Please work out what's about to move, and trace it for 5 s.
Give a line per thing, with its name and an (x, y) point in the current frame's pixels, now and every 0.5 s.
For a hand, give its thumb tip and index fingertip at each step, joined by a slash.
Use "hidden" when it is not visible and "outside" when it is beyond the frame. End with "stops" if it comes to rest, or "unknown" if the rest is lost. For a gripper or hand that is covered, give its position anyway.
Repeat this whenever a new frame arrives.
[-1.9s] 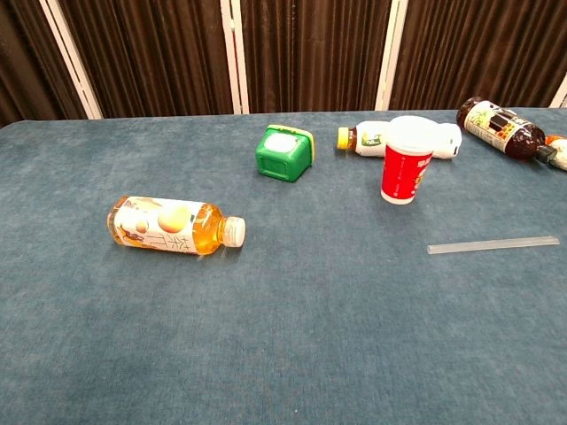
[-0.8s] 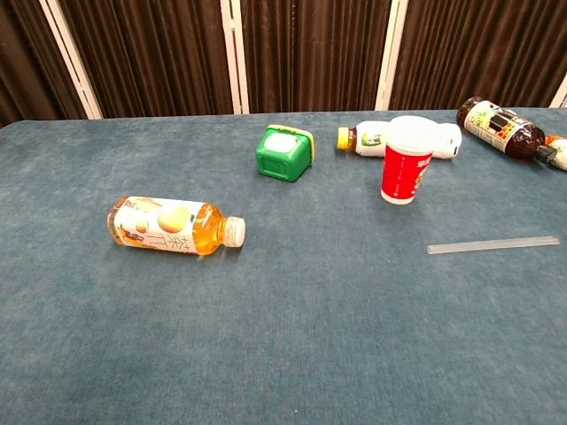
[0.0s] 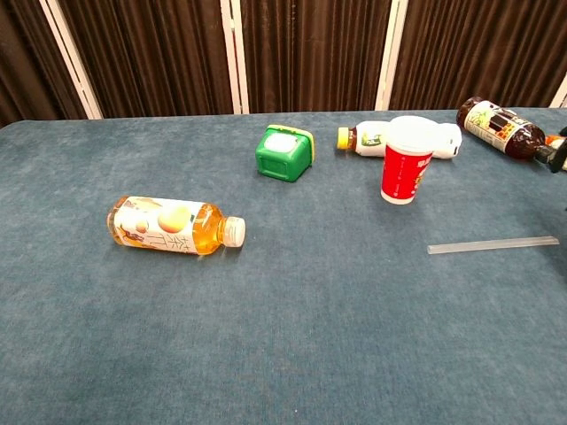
clear plastic straw: (493, 245) (493, 245) (493, 245) (493, 245) (493, 245) (490, 243) (499, 210) (524, 104) (517, 24) (462, 43) (442, 56)
five-fingered robot hand: (565, 209)/(554, 171) (521, 236)/(518, 214) (495, 243)/(494, 227) (479, 248)/(478, 235) (472, 249)/(471, 239) (469, 246)/(469, 238) (476, 208)/(476, 200) outside outside (479, 7)/(481, 9) (455, 22)/(458, 25)

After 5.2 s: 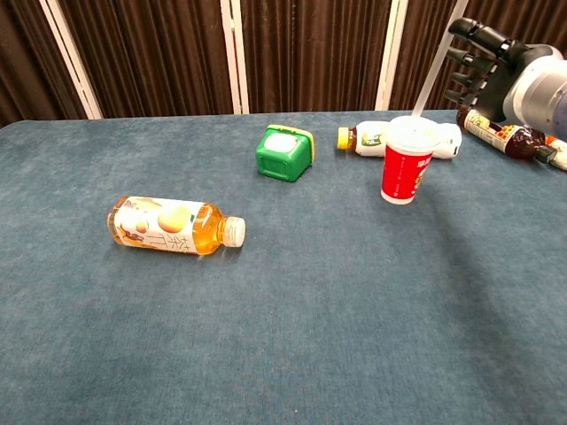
clear plastic straw: (440, 58) (442, 57) (448, 60) (451, 61) (457, 57) (469, 60) (474, 63) (470, 66) (451, 89) (424, 142) (424, 142)
five-fingered robot hand: (450, 27)/(454, 30) (452, 27)/(455, 29) (457, 37)/(461, 39) (460, 45)/(464, 46) (469, 36)/(473, 38) (481, 40)/(485, 41) (486, 45)/(489, 46) (478, 50)/(482, 52) (462, 53)/(466, 57) (455, 49)/(458, 54) outside

